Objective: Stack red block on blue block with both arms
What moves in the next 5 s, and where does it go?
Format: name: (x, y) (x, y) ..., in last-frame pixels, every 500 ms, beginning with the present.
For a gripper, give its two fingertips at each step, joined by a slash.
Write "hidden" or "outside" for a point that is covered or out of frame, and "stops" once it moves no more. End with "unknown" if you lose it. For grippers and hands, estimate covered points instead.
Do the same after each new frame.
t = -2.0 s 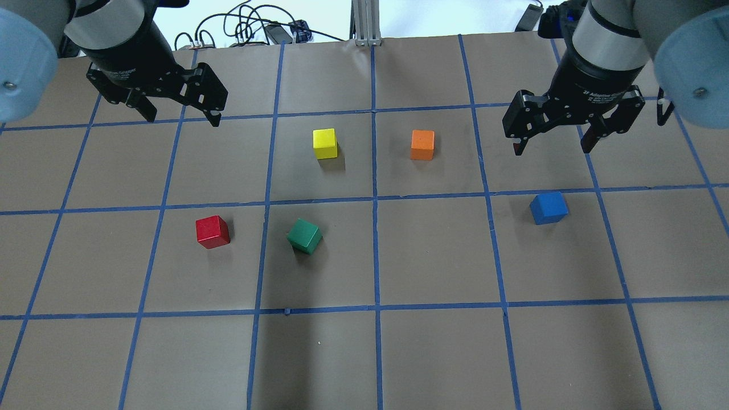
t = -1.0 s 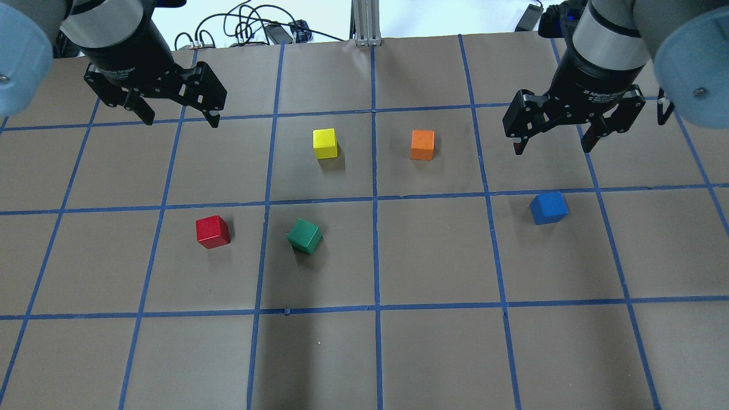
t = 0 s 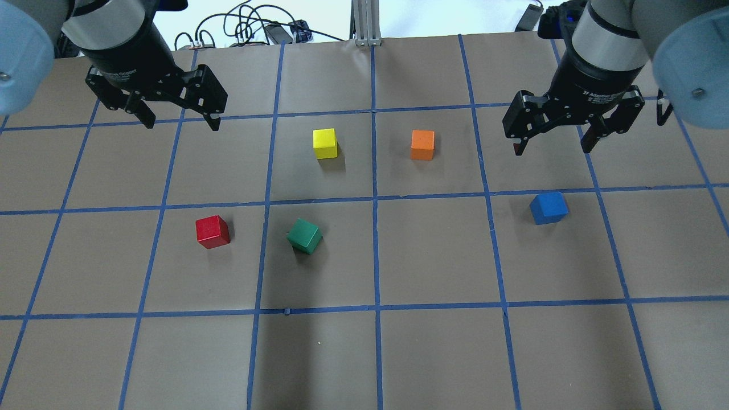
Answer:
red block: (213, 231) (213, 231) (213, 231) (213, 231) (213, 231) (210, 231) (207, 217) (255, 170) (342, 166) (366, 176) (377, 185)
robot's left gripper: (155, 124)/(215, 126) (154, 124)/(214, 126) (136, 137)/(191, 138) (153, 176)/(199, 176) (176, 223)/(217, 221) (189, 238)/(226, 233) (197, 223)/(221, 221) (246, 173)/(270, 172) (330, 167)/(355, 163) (362, 178)/(384, 174) (365, 189)/(387, 185)

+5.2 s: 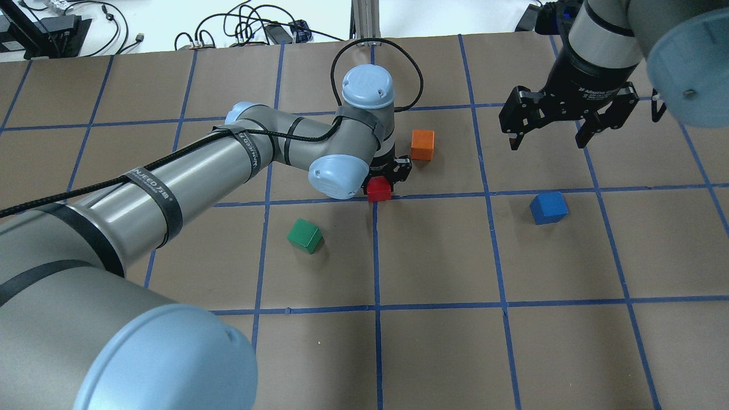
red block: (378, 188) (377, 190) (375, 188) (375, 188) (375, 188) (375, 188) (375, 188) (375, 188) (375, 188) (384, 178) (399, 163)
robot's left gripper: (366, 191)/(388, 188) (364, 193)/(387, 191) (342, 176)/(379, 171) (282, 137)/(328, 133) (199, 125)/(254, 126) (159, 124)/(218, 124) (159, 128)/(218, 128) stops
robot's right gripper: (515, 145)/(576, 143) (512, 150)/(571, 148) (510, 157)/(569, 156) (506, 156)/(563, 155) (445, 142)/(495, 136) (399, 151)/(443, 143) (376, 170)/(417, 161) (360, 185)/(399, 176) (358, 192)/(396, 184) (365, 195)/(389, 189) (376, 175)/(400, 171)

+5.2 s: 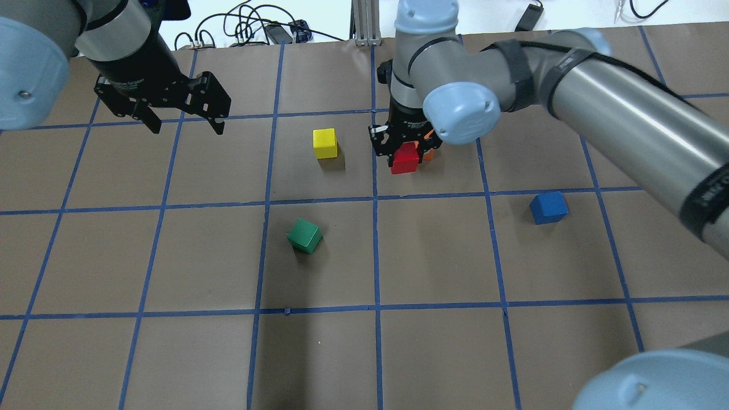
red block: (404, 158) (463, 164) (522, 170) (555, 180) (560, 193) stops
robot's right gripper: (393, 163)/(419, 160) (482, 148)/(511, 145) (537, 172)/(565, 170) (547, 187)/(574, 185) (549, 199)/(574, 195) (549, 200)/(575, 196) (550, 200)/(576, 196) (550, 201)/(575, 197) (548, 201)/(578, 197) (551, 198)/(595, 190) (567, 170)/(619, 164)

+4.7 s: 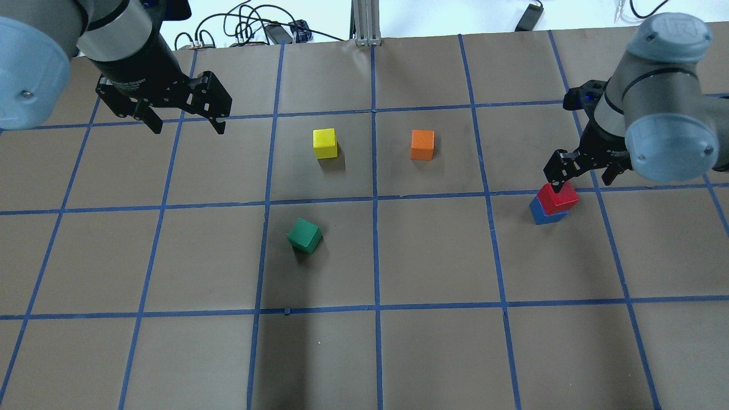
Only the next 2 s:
robot's right gripper: (557, 188)/(604, 181) (562, 153)/(619, 149) (513, 154)/(572, 147) (511, 150)/(571, 144) (516, 141)/(577, 138)

